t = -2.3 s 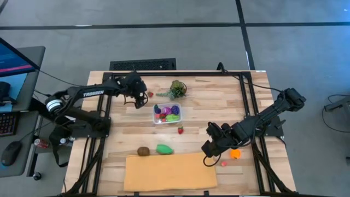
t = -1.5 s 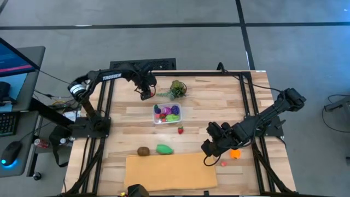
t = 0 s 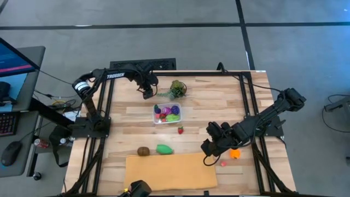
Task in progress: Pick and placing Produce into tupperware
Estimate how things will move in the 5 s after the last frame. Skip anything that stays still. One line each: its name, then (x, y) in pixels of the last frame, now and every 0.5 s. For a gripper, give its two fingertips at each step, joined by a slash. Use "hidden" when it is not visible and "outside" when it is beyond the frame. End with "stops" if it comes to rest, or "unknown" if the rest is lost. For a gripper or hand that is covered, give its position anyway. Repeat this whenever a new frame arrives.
red toy strawberry: hidden hidden hidden hidden hidden hidden hidden (164, 100) (165, 105) (166, 112) (165, 114)
robot's left gripper: (151, 88)/(152, 94) (151, 91)/(152, 97) (150, 92)/(151, 97) (150, 92)/(151, 96) (150, 93)/(151, 97) (149, 94)/(150, 97) (151, 87)/(152, 91) (159, 92)/(159, 96) (165, 104)/(165, 108) (162, 110)/(162, 114) (161, 112)/(161, 117)

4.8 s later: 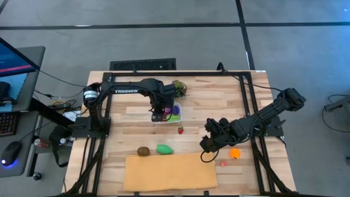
robot's left gripper: (161, 111)/(161, 116) (158, 115)/(157, 119) (159, 116)/(158, 120) (161, 116)/(160, 120) (159, 115)/(158, 122) (139, 114)/(139, 122) (135, 110)/(137, 118) (129, 117)/(132, 123) (128, 115)/(130, 121) stops
robot's right gripper: (203, 137)/(209, 131) (203, 137)/(209, 131) (203, 136)/(209, 130) (203, 136)/(209, 130) (202, 137)/(208, 130) (201, 137)/(206, 129) (197, 133)/(202, 126) (191, 135)/(196, 130) (182, 135)/(189, 132) (180, 129)/(188, 125) (177, 130)/(184, 126)

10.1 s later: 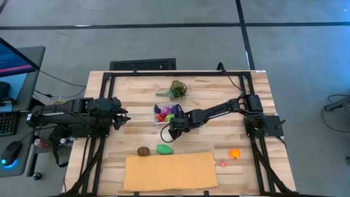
robot's right gripper: (177, 131)/(185, 126) (176, 130)/(183, 126) (178, 129)/(182, 127) (178, 130)/(181, 128) (178, 131)/(182, 128) (178, 131)/(183, 128) (179, 131)/(183, 128) (179, 131)/(183, 128) (179, 133)/(183, 131) (178, 134)/(182, 131) (172, 131)/(175, 128)

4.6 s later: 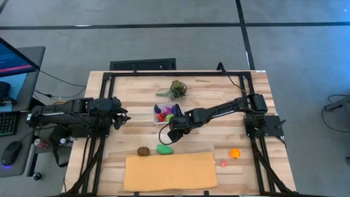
robot's right gripper: (177, 134)/(181, 131) (170, 130)/(174, 127) (168, 123)/(172, 120) (170, 111)/(173, 108) (166, 105)/(169, 102) (159, 111)/(162, 108) (156, 114)/(160, 111) (154, 114)/(158, 110) (160, 116)/(164, 111) (181, 121)/(185, 114) (195, 128)/(199, 120)

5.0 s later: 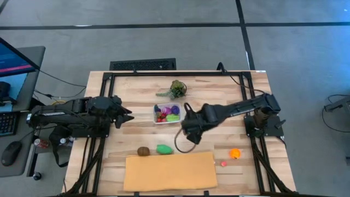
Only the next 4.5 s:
robot's left gripper: (132, 112)/(134, 118) (141, 116)/(142, 122) (148, 125)/(147, 131) (151, 129)/(150, 134) (151, 130)/(150, 136) (146, 143)/(145, 151) (147, 147)/(146, 156) (144, 148)/(144, 157) (144, 146)/(144, 155) (144, 145)/(144, 156)
robot's right gripper: (195, 128)/(199, 120) (209, 130)/(213, 123) (218, 135)/(223, 130) (207, 141)/(210, 137) (192, 138)/(194, 132) (190, 131)/(192, 126) (194, 118)/(195, 113) (197, 116)/(198, 110) stops

